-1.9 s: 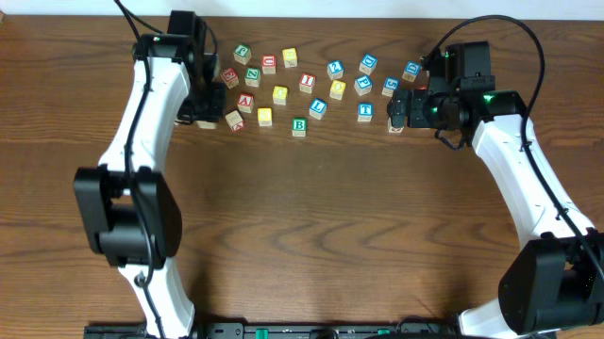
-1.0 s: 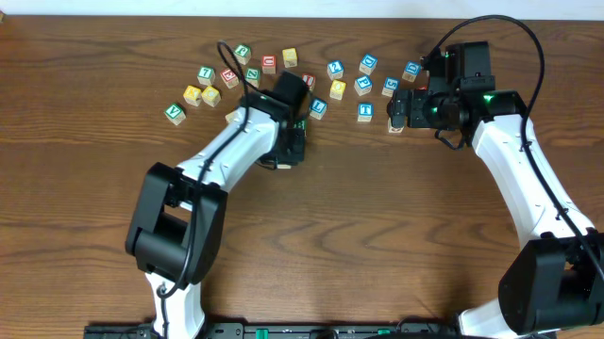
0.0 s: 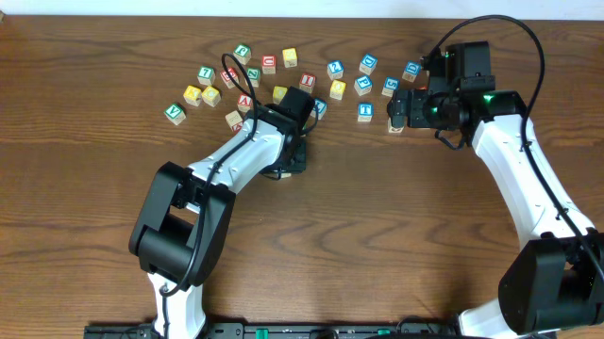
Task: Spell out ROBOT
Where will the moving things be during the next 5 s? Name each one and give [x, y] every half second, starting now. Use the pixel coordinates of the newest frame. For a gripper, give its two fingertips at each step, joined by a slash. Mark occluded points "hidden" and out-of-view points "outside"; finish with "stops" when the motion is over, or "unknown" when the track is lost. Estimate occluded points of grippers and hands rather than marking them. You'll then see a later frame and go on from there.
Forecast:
robot's left gripper: [274, 162]/[291, 163] [270, 152]/[289, 154] [242, 127]/[270, 127] [223, 126]/[252, 125] [208, 123]/[237, 121] stops
robot's right gripper: [389, 107]/[433, 108] [389, 107]/[433, 108] [389, 107]/[433, 108] [388, 104]/[432, 105] [394, 106]/[435, 108] [400, 80]/[441, 81] [364, 62]/[403, 61] [321, 67]/[355, 66] [326, 75]/[350, 77] [330, 85]/[346, 87] [337, 88]/[344, 89]

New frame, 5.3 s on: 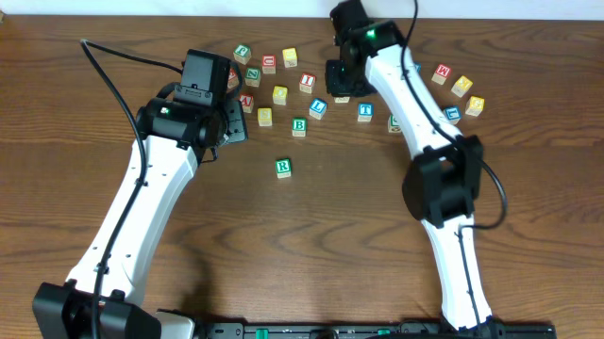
yellow letter O block: [342, 93] [323, 135] [314, 161] [315, 165] stops
robot's left gripper: [205, 123]/[234, 121] [168, 123]/[197, 116] [166, 123]/[195, 116] [166, 123]/[195, 116] [164, 123]/[194, 116] [145, 126]/[175, 118] stops
robot's right gripper: [337, 90]/[344, 90] [313, 144]/[320, 142] [310, 158]/[317, 155] [305, 165]/[323, 161] [299, 157]/[318, 153] [268, 162]/[285, 157] [271, 163]/[287, 158] [273, 165]/[290, 158] [274, 169]/[292, 160] [271, 158]/[291, 149] [280, 170]/[295, 161]

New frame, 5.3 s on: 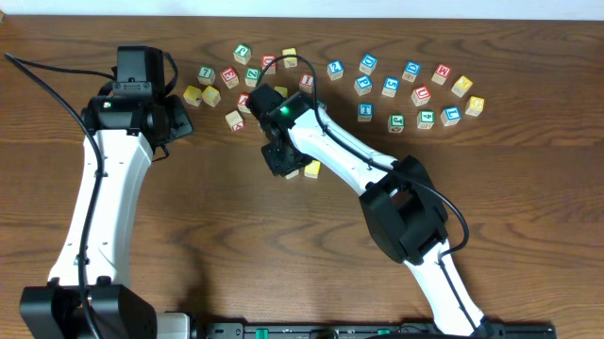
robot's right gripper: [285, 168]/[294, 164] [290, 161]/[303, 161] [288, 165]/[306, 164] [303, 150]/[320, 148] [312, 161]/[328, 160] [313, 168]/[323, 167] [308, 161]/[318, 160] [307, 162]/[320, 161] [307, 155]/[322, 154] [278, 96]/[298, 94] [265, 88]/[288, 86]

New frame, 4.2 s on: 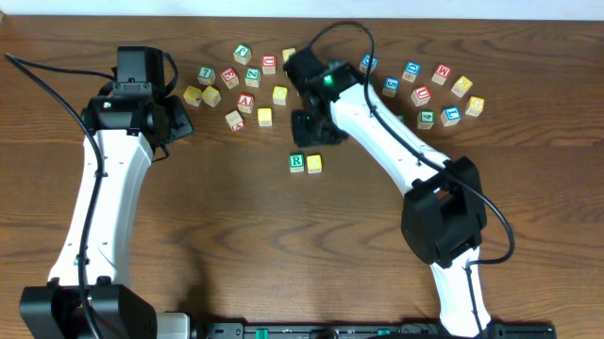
green letter B block: hidden hidden [299, 127] [299, 127] [299, 127] [299, 127] [299, 128] [300, 129] [306, 132] [324, 147] [338, 160]
robot's right gripper: [301, 138]/[319, 137] [267, 76]/[289, 74] [267, 90]/[290, 87] [271, 92]/[293, 90] [284, 102]/[304, 100] [286, 116]/[303, 114] [288, 120]/[308, 118] [295, 125]/[309, 124] [298, 125]/[306, 124] [322, 132]/[330, 131] [333, 157]/[341, 156]

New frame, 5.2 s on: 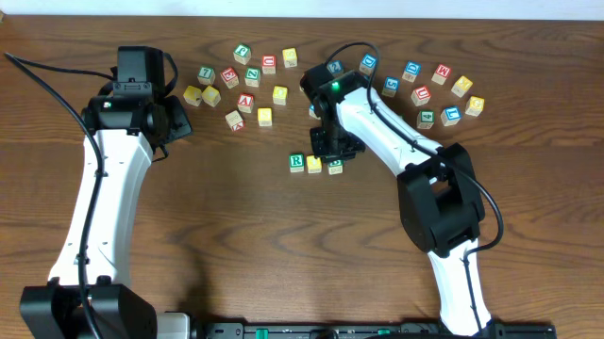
yellow letter O block: [314, 164] [308, 165] [304, 166] [303, 167] [302, 168] hidden hidden hidden hidden [301, 163] [301, 163]
green letter B block: [335, 165] [326, 164] [321, 165] [320, 166] [319, 167] hidden hidden hidden hidden [319, 167] hidden
robot's right gripper: [329, 160]/[337, 159] [321, 158]/[329, 157] [313, 164]/[323, 164] [312, 165]/[326, 164] [313, 160]/[322, 158] [296, 166]/[296, 166] [301, 183]/[301, 183] [301, 176]/[301, 176] [306, 163]/[306, 163] [332, 174]/[332, 174] [324, 177]/[324, 177]

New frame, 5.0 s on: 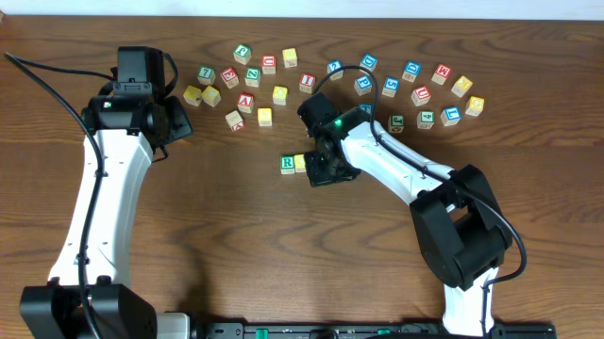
robot's right gripper: [324, 177]/[324, 177] [320, 172]/[320, 172] [316, 171]/[316, 171] [313, 171]/[313, 171] [310, 170]/[310, 170] [333, 148]/[333, 148] [327, 155]/[327, 155] [321, 164]/[321, 164] [323, 161]/[323, 161] [322, 143]/[322, 143] [318, 153]/[318, 153]

